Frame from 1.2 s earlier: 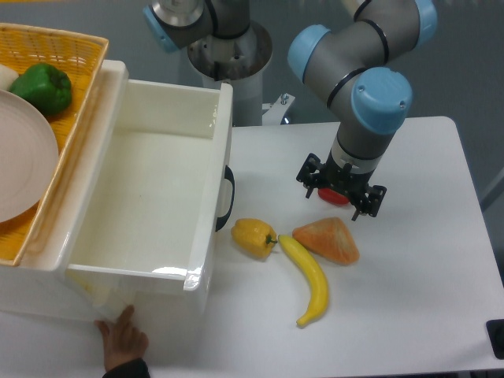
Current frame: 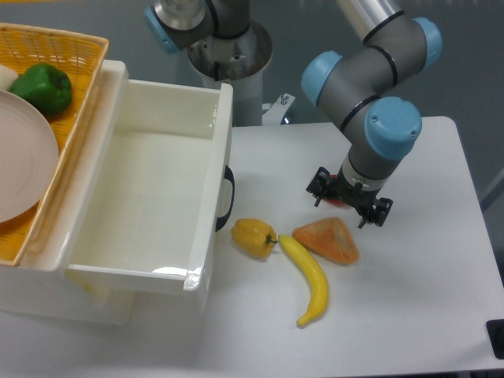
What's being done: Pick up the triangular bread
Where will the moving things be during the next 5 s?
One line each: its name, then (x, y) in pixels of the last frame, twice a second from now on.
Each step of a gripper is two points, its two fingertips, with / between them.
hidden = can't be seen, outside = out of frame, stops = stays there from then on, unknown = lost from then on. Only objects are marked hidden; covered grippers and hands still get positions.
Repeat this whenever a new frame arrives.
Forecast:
triangular bread: (328, 241) (328, 241) (328, 241) (328, 241) (328, 242) (331, 245) (332, 234) (333, 219) (332, 205) (330, 195) (332, 193)
gripper: (357, 222)/(317, 202) (364, 230)/(325, 211) (364, 240)/(326, 221) (353, 243)/(317, 224) (349, 243)/(316, 225) (341, 240)/(323, 231) (346, 240)/(342, 238) (346, 220)/(342, 218) (338, 200)/(335, 197) (335, 191)/(332, 188) (337, 190)/(334, 187)

